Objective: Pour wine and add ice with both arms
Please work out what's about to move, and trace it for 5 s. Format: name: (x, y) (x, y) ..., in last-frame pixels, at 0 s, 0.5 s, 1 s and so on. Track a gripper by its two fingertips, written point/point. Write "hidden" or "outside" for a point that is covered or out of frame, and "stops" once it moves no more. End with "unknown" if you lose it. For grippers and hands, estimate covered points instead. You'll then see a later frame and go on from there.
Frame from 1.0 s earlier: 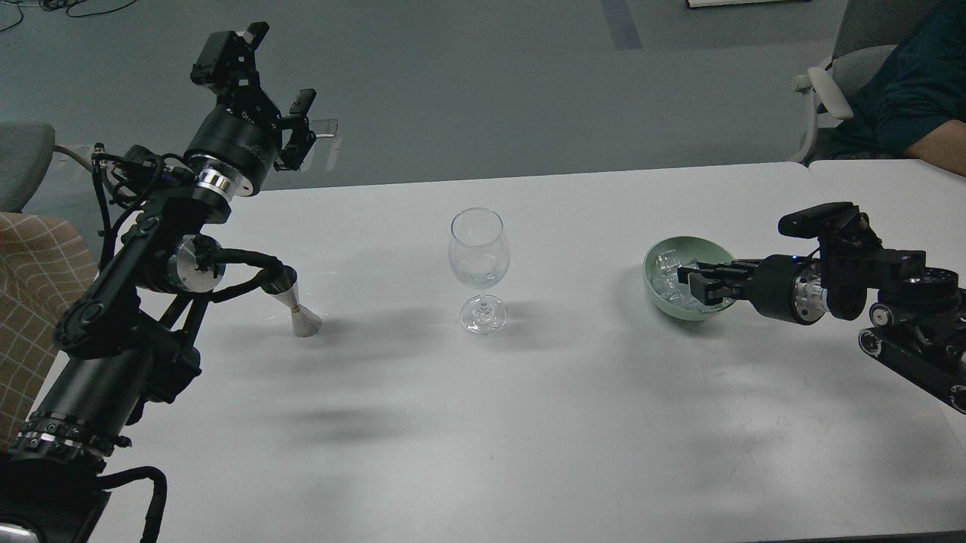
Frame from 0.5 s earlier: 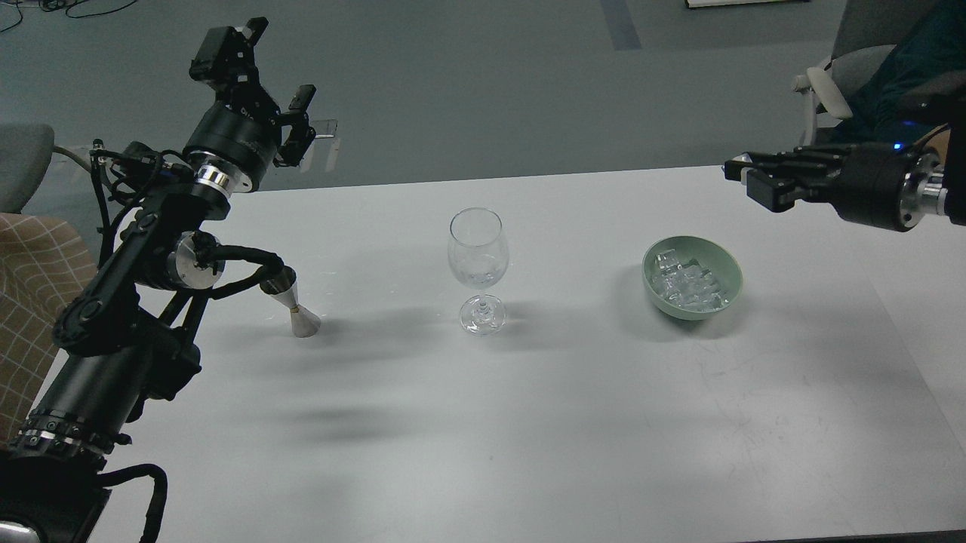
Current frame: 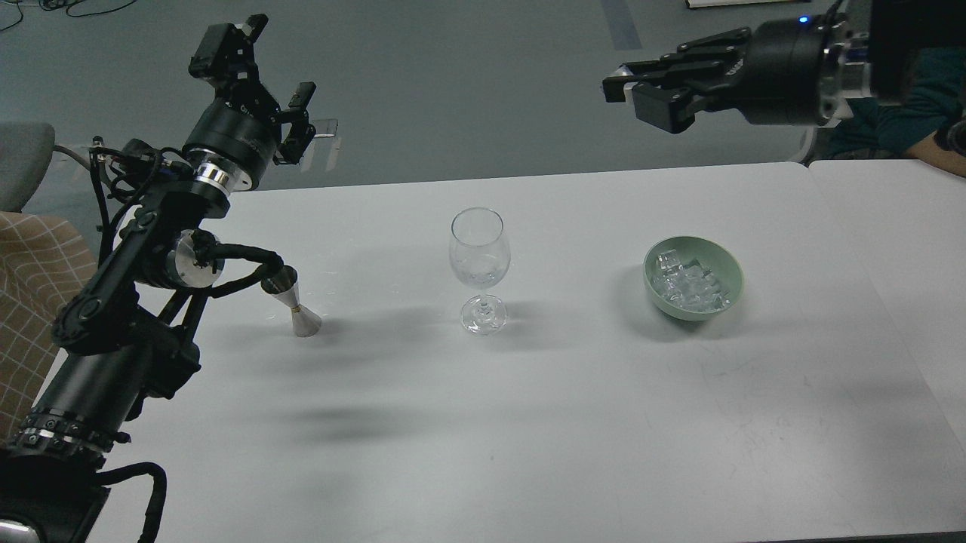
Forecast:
clear ice cube: (625, 91) (467, 157) (458, 170) (477, 188) (488, 211) (477, 227) (473, 235) (486, 267) stops
robot's left gripper: (259, 19)/(305, 81) (260, 22)/(306, 83) (260, 22)/(306, 83) (259, 20)/(305, 82) (258, 20)/(304, 82) (255, 18)/(302, 80) (251, 17)/(299, 79) (249, 17)/(297, 78) (243, 15)/(290, 77) outside/(283, 59) outside/(277, 14)
robot's right gripper: (601, 94)/(601, 94) (458, 149)/(458, 149) (420, 185)/(420, 185) (484, 184)/(484, 184) (490, 215)/(490, 215) (478, 218)/(478, 218) (467, 233)/(481, 216) (467, 233)/(487, 210) (464, 44)/(521, 33) outside outside

